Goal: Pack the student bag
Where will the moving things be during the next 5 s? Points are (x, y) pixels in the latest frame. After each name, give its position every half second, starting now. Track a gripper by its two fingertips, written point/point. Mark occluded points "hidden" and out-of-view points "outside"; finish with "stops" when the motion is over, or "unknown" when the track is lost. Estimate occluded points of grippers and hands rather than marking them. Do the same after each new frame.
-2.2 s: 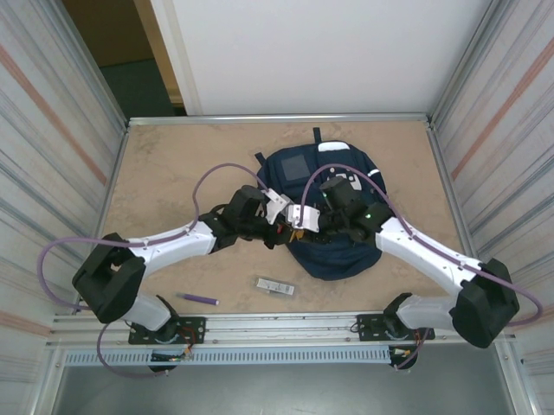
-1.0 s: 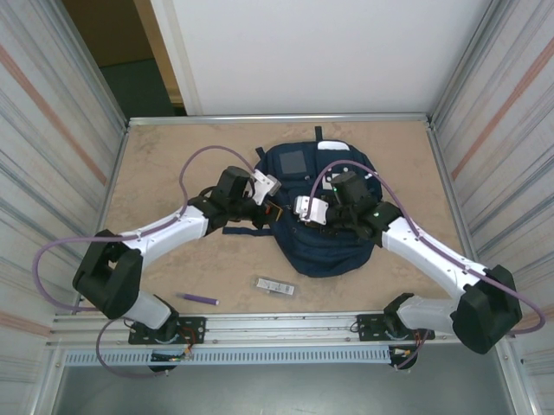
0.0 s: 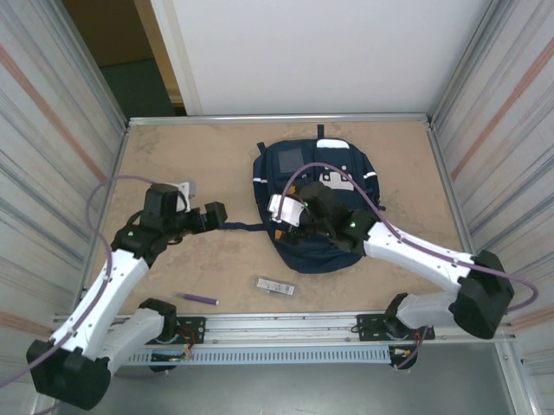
clear plastic case: (275, 286) (275, 286) (281, 278) (296, 257) (311, 236) (345, 208) (359, 204) (360, 207) (361, 209) (352, 216) (327, 222)
robot's left gripper: (186, 214)/(215, 211) (186, 230)/(213, 221) (188, 231)/(214, 222) (191, 229)/(217, 220) (216, 208)/(244, 220) (263, 209)/(274, 240) (288, 210)/(290, 229) (298, 207)/(298, 229) (307, 213)/(306, 219) (308, 189)/(309, 190) (294, 179)/(295, 180)
robot's right gripper: (278, 223)/(290, 191) (268, 260)/(281, 230) (274, 304)/(284, 276) (274, 304)/(280, 288) (283, 282)/(292, 271) (343, 214)/(356, 213) (352, 213)/(363, 214) (352, 215)/(363, 217) (352, 217)/(363, 218) (349, 225)/(359, 229) (317, 223)/(326, 226)

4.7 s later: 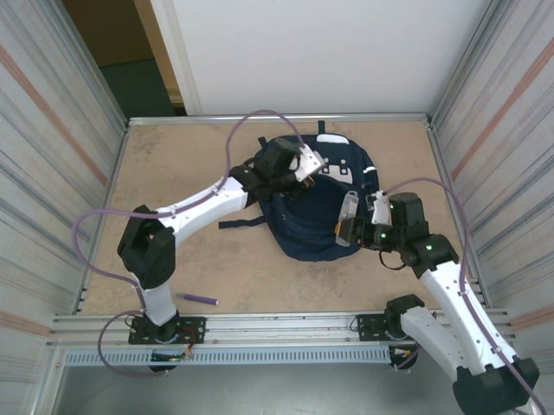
navy blue backpack: (318, 195) (307, 200) (306, 201) (304, 203) (304, 203) (304, 203) (304, 201) stops
clear plastic case: (347, 219) (314, 224) (318, 217) (321, 210) (323, 207) hidden hidden hidden hidden hidden hidden
purple marker: (197, 298) (197, 298) (197, 298) (197, 298) (197, 298) (197, 298) (197, 298) (197, 298) (197, 298) (197, 298) (215, 284)
robot's left gripper: (301, 174)/(302, 175) (297, 182)/(298, 182) (303, 196)/(304, 197) (308, 197)/(309, 198) (309, 198)/(310, 199) (309, 195)/(309, 196) (299, 196)/(300, 197) (268, 194)/(280, 206) (167, 219)/(191, 217) (140, 240)/(164, 229) (149, 239)/(172, 229)
robot's right gripper: (338, 225)/(348, 228) (307, 229)/(316, 233) (322, 216)/(330, 224) (321, 200)/(329, 211) (317, 210)/(320, 213) (311, 203)/(313, 206) (349, 204)/(356, 212) (345, 199)/(357, 202) (258, 240)/(269, 232) (194, 301)/(203, 284) (198, 296)/(202, 289)

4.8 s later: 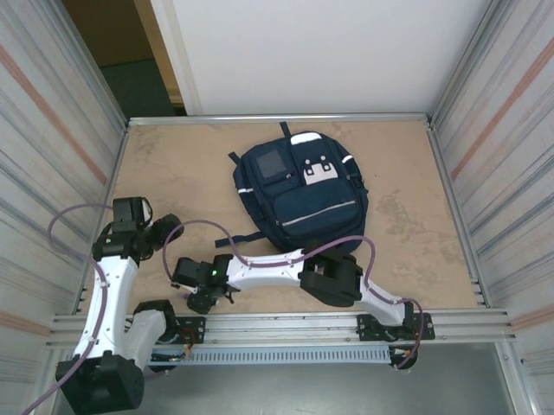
navy blue backpack: (302, 199) (302, 199) (302, 199) (302, 199) (302, 199) (302, 199) (309, 206) (315, 213) stops
purple marker: (197, 298) (242, 264) (286, 229) (338, 200) (350, 208) (350, 219) (339, 221) (333, 220) (332, 220) hidden hidden
robot's left gripper: (145, 241)/(168, 230) (170, 229)/(189, 222) (219, 212)/(238, 219) (273, 212)/(284, 230) (298, 206)/(303, 227) (301, 207)/(302, 208) (309, 193)/(310, 194) (319, 203)/(320, 204) (317, 205)/(321, 210) (283, 199)/(293, 213) (275, 207)/(288, 213)
robot's right gripper: (194, 302)/(201, 288) (221, 293)/(224, 288) (275, 245)/(278, 243) (337, 203)/(341, 204) (354, 211)/(357, 212) (351, 221)/(353, 222) (333, 225)/(335, 227) (330, 212)/(334, 222) (336, 211)/(343, 224) (362, 223)/(375, 237) (353, 227)/(361, 234)

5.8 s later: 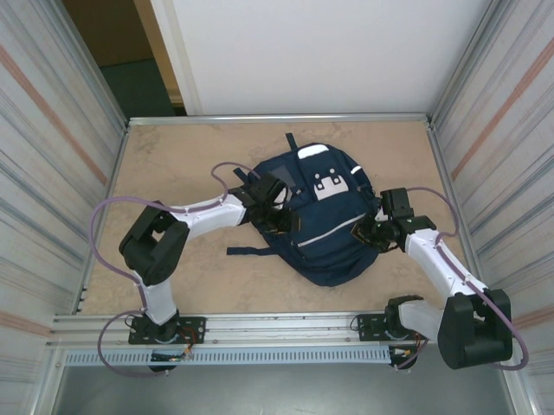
navy blue backpack: (317, 214) (299, 209) (268, 200) (269, 197) (269, 195) (272, 192) (275, 191) (276, 193) (282, 200) (283, 203) (277, 206)
robot's left gripper: (284, 225)/(291, 225) (276, 223)/(277, 223) (263, 225)/(268, 224) (252, 228)/(263, 225) (257, 215)/(266, 213) (253, 212)/(266, 209) (260, 205)/(274, 203) (270, 206)/(270, 206) (280, 211)/(280, 211) (280, 210)/(280, 210) (275, 209)/(276, 209)
robot's right gripper: (356, 230)/(357, 231) (346, 228)/(347, 228) (319, 193)/(320, 193) (319, 183)/(330, 188) (301, 218)/(317, 221) (289, 227)/(307, 231) (288, 227)/(306, 231) (289, 230)/(307, 234) (291, 225)/(307, 232) (301, 224)/(311, 229) (309, 222)/(310, 223)

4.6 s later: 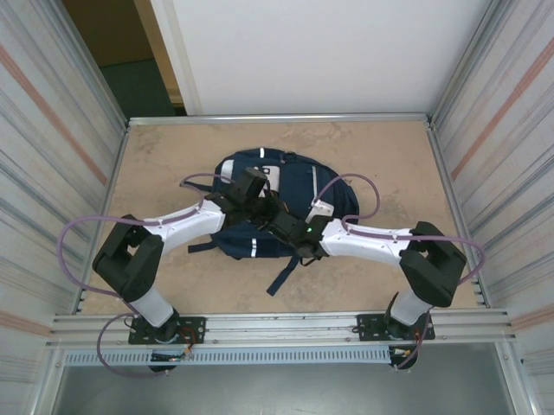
navy blue backpack: (283, 203) (276, 207) (269, 207) (268, 206) (270, 205) (270, 204) (267, 202) (262, 202) stops
robot's left gripper: (280, 210)/(280, 210) (273, 209)/(273, 209) (264, 211)/(264, 211) (256, 194)/(263, 191) (243, 220)/(254, 215) (248, 221)/(248, 221) (236, 212)/(236, 212) (219, 221)/(227, 216) (230, 226)/(234, 225) (220, 227)/(221, 226) (215, 207)/(221, 205)
robot's right gripper: (306, 225)/(314, 229) (310, 221)/(311, 221) (312, 223)/(312, 223) (294, 230)/(294, 230) (271, 237)/(272, 237) (263, 246)/(263, 246) (267, 237)/(267, 237) (254, 235)/(254, 234) (244, 238)/(244, 237) (260, 241)/(260, 241) (257, 232)/(258, 232)

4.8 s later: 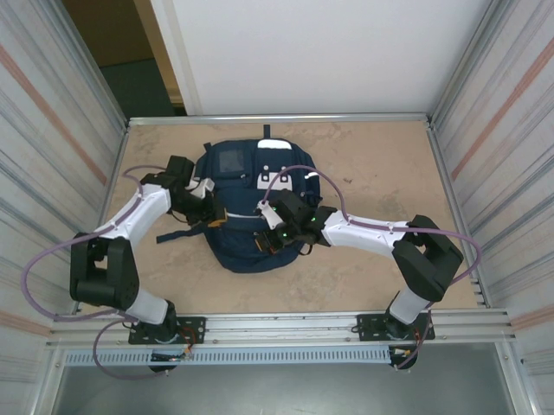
navy blue backpack: (257, 203) (261, 196) (258, 198) (266, 195) (279, 189) (272, 188) (269, 189) (263, 189) (261, 190) (265, 190) (274, 192)
robot's left gripper: (216, 221)/(217, 220) (198, 201)/(209, 198) (206, 218)/(218, 210) (217, 208)/(217, 208) (208, 190)/(220, 184) (213, 213)/(225, 204) (219, 206)/(219, 205) (211, 197)/(218, 192) (206, 213)/(220, 206) (220, 212)/(220, 212) (225, 202)/(234, 201)
robot's right gripper: (258, 239)/(258, 239) (248, 228)/(248, 228) (239, 233)/(239, 233) (256, 229)/(256, 229) (261, 226)/(261, 226) (243, 222)/(243, 222) (245, 227)/(246, 227) (262, 232)/(263, 232) (242, 230)/(242, 230) (245, 234)/(245, 234) (257, 231)/(258, 231)

